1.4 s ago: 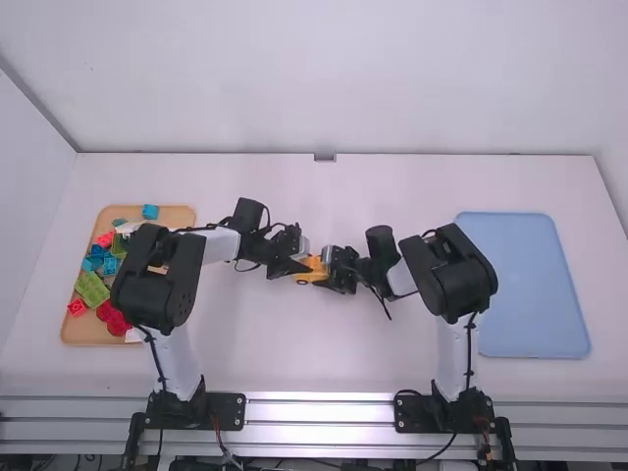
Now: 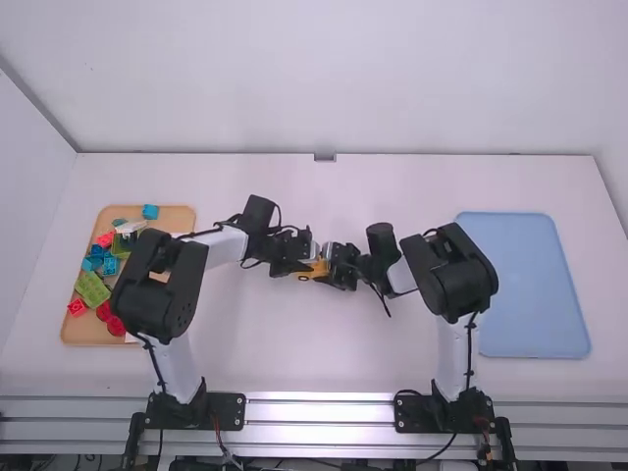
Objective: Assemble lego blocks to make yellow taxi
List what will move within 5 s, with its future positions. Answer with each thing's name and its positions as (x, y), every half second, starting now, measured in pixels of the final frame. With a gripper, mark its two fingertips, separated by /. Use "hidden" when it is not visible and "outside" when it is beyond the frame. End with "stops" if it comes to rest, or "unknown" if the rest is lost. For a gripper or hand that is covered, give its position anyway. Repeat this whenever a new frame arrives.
yellow toy taxi: (311, 267) (311, 267) (311, 267) (311, 267) (310, 267) (310, 266) (395, 254) (480, 241) hidden hidden (524, 275)
robot's left gripper: (313, 259)/(312, 269) (312, 260)/(312, 270) (313, 259)/(312, 270) (311, 260)/(310, 271) (310, 257)/(309, 275) (291, 222)/(295, 260) (242, 199)/(257, 232) (239, 193)/(257, 225) (239, 193)/(257, 224) (220, 184)/(248, 203) (201, 164)/(236, 180)
robot's right gripper: (314, 276)/(317, 256) (314, 276)/(317, 256) (314, 276)/(317, 256) (313, 276)/(316, 256) (313, 275)/(316, 255) (313, 275)/(317, 255) (332, 237)/(342, 220) (476, 218)/(500, 216) (515, 255)/(544, 267) (496, 239)/(538, 253) (470, 217)/(517, 224)

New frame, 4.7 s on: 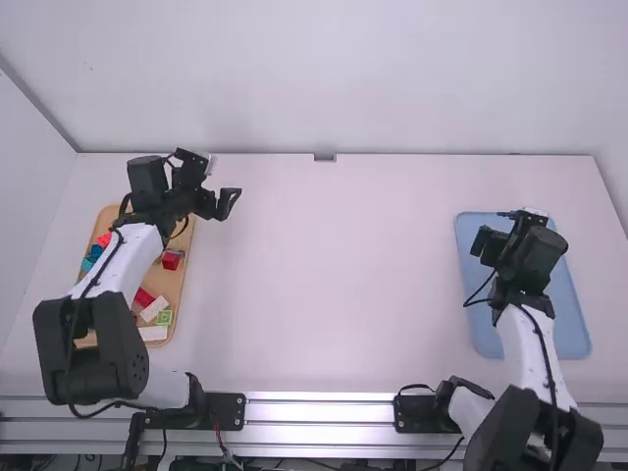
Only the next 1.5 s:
robot's left gripper: (208, 176)/(241, 191) (215, 178)/(247, 192) (216, 215)/(240, 220) (205, 257)/(215, 258)
robot's right gripper: (486, 228)/(531, 238) (455, 238)/(495, 244) (430, 273)/(454, 273) (438, 279)/(448, 279)

